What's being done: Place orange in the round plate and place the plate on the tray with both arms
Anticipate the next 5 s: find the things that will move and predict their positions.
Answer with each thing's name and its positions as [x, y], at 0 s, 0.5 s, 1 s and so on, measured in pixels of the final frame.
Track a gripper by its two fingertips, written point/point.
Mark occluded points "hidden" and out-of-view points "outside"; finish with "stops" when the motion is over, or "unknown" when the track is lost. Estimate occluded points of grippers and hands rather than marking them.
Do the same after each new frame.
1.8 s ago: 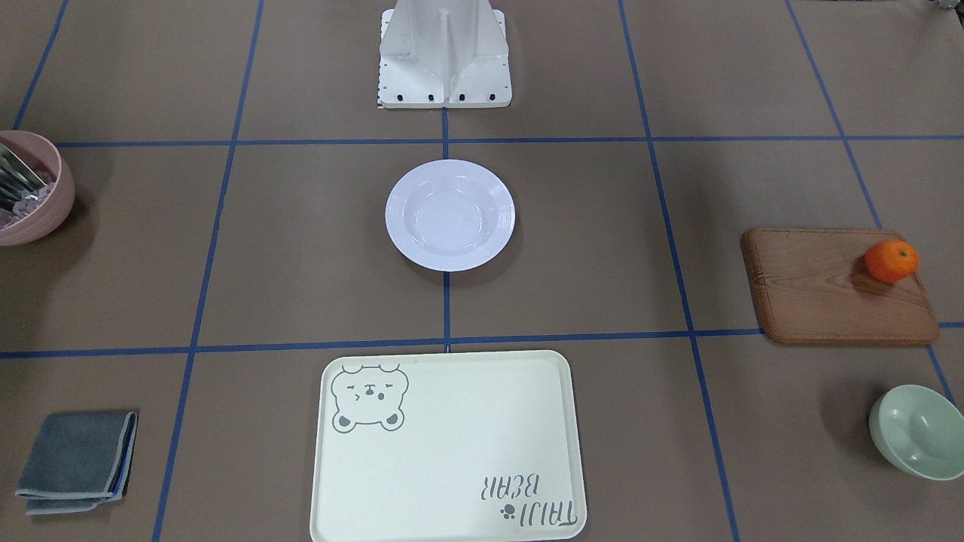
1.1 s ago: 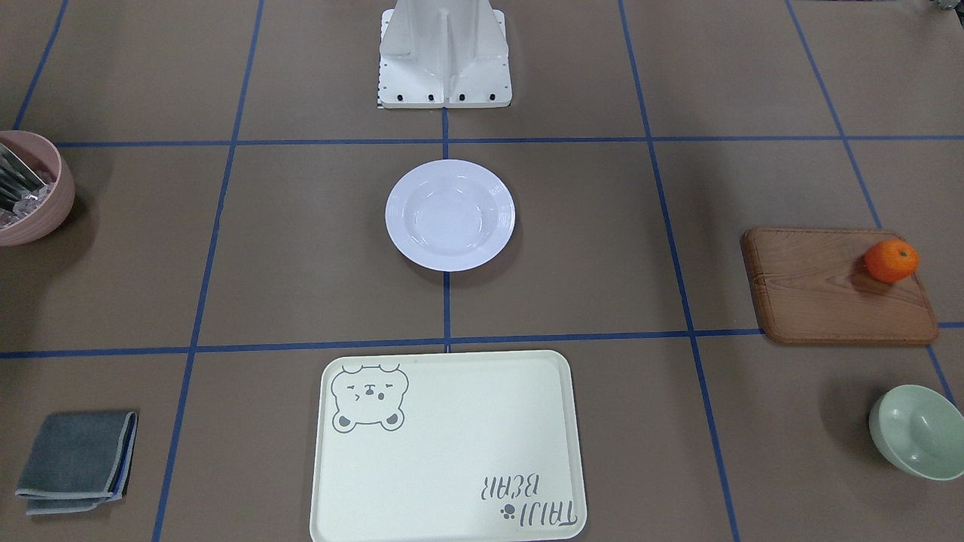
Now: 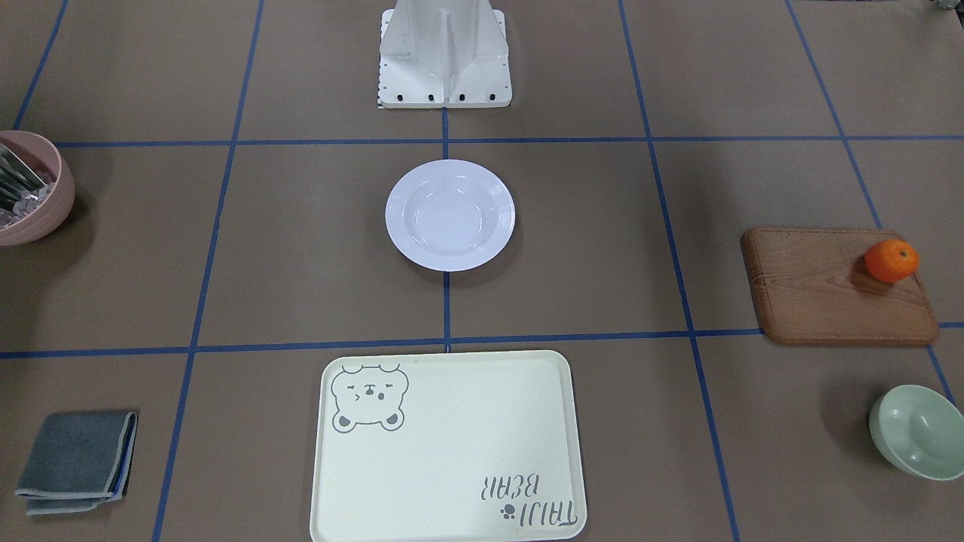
orange: [892, 260] [892, 260] [892, 260] [892, 260] [892, 260] [892, 260] [892, 260] [890, 262] [871, 277] [791, 274] [637, 250]
robot's left gripper: outside outside outside/[939, 251] [943, 253]/[895, 256] [930, 257]/[880, 260] [928, 258]/[879, 261] [921, 260]/[872, 262] [911, 261]/[872, 262] [897, 267]/[857, 267] [823, 294]/[779, 299] [614, 257]/[573, 268]

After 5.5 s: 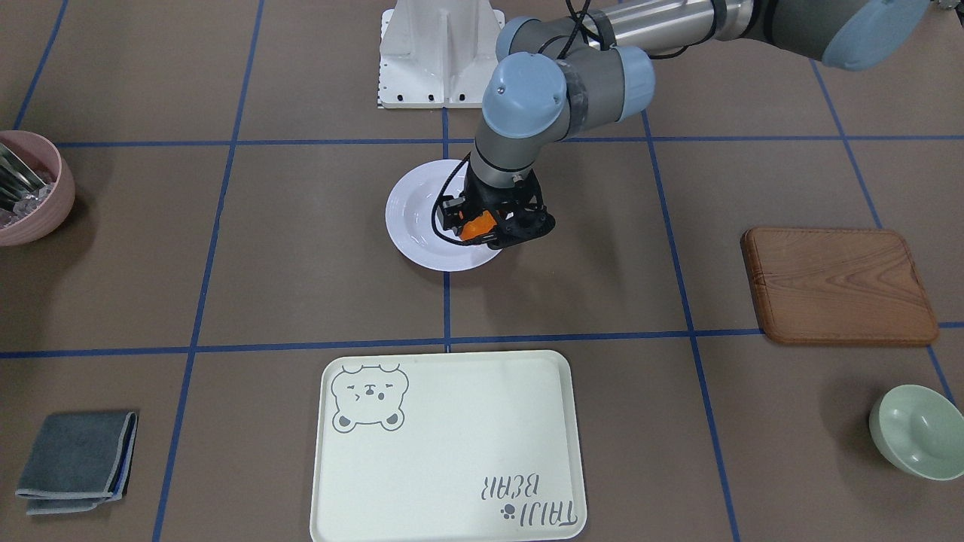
orange: [477, 226] [462, 219] [451, 214] stops
robot's left gripper: [499, 220]/[460, 231] [476, 215]/[439, 225] [486, 211]/[437, 221] [566, 236]/[512, 244] [747, 288]/[683, 289] [899, 298]/[829, 303] [930, 300]/[860, 307] [935, 300]/[867, 310] [941, 300]/[874, 311] stops
robot's right gripper: outside outside outside outside outside [130, 273]/[83, 277] [261, 251]/[222, 256] [345, 226]/[309, 235] [405, 203]/[369, 216] [411, 200]/[376, 213] [417, 203]/[381, 215]

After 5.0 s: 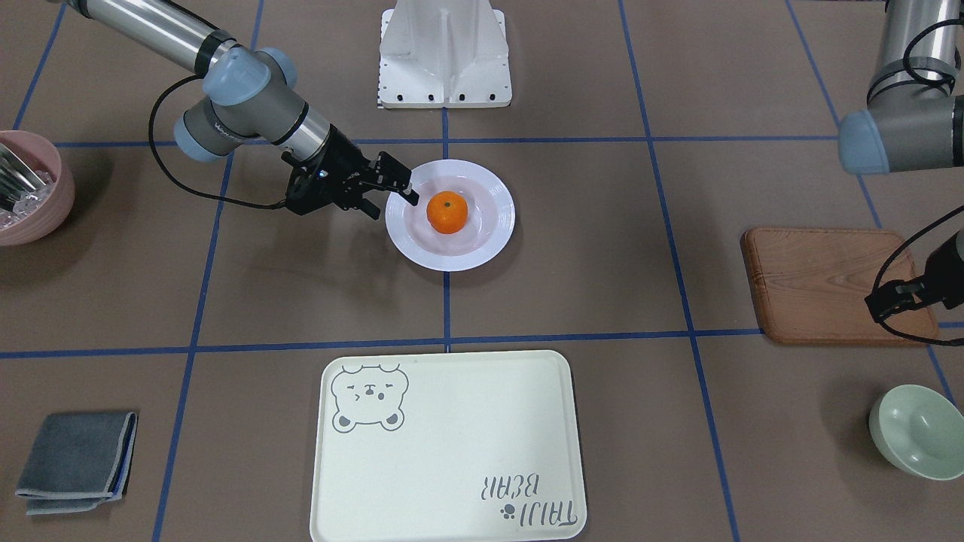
orange: [447, 212] [448, 212] [449, 212] [450, 212] [451, 212] [455, 212] [467, 212] [478, 212] [499, 218] [515, 229] [518, 241]
white round plate: [450, 215] [451, 215] [452, 215] [453, 215] [454, 215] [458, 215] [470, 215] [481, 215] [491, 215] [496, 219] [497, 230]
robot's right gripper: [417, 203]/[381, 215] [428, 205]/[392, 217] [434, 209]/[398, 220] [435, 211]/[398, 222] [440, 212]/[404, 223] [445, 214]/[410, 224] [449, 213]/[419, 222] [454, 213]/[432, 219] [453, 215]/[445, 217] [457, 210]/[456, 211] [462, 209]/[461, 210]

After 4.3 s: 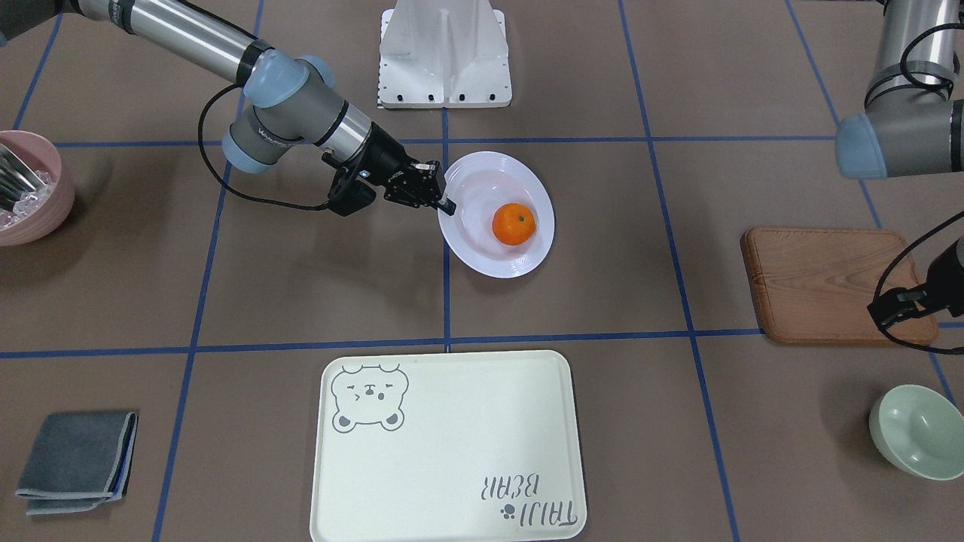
orange: [514, 224] [517, 236] [520, 247] [514, 293] [501, 370] [487, 447] [477, 483] [471, 476] stops
white round plate: [496, 214] [497, 225] [498, 236] [492, 279] [480, 352] [467, 426] [459, 462] stops
robot's right gripper: [454, 213]/[452, 214] [462, 205]/[461, 206] [450, 233]/[448, 234] [419, 321]/[417, 321] [416, 413]/[414, 412] [413, 438]/[412, 437] [413, 432]/[406, 427] [400, 399]/[371, 387] [364, 383]/[316, 372] [212, 374]/[149, 377] [15, 342]/outside

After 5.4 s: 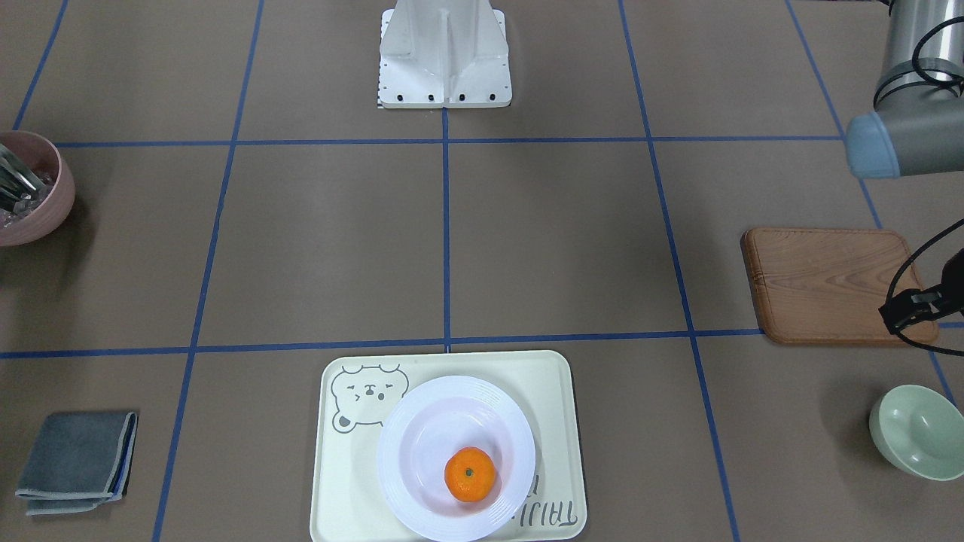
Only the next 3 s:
robot's left gripper: outside/[896, 323] outside/[927, 295] outside outside outside stops

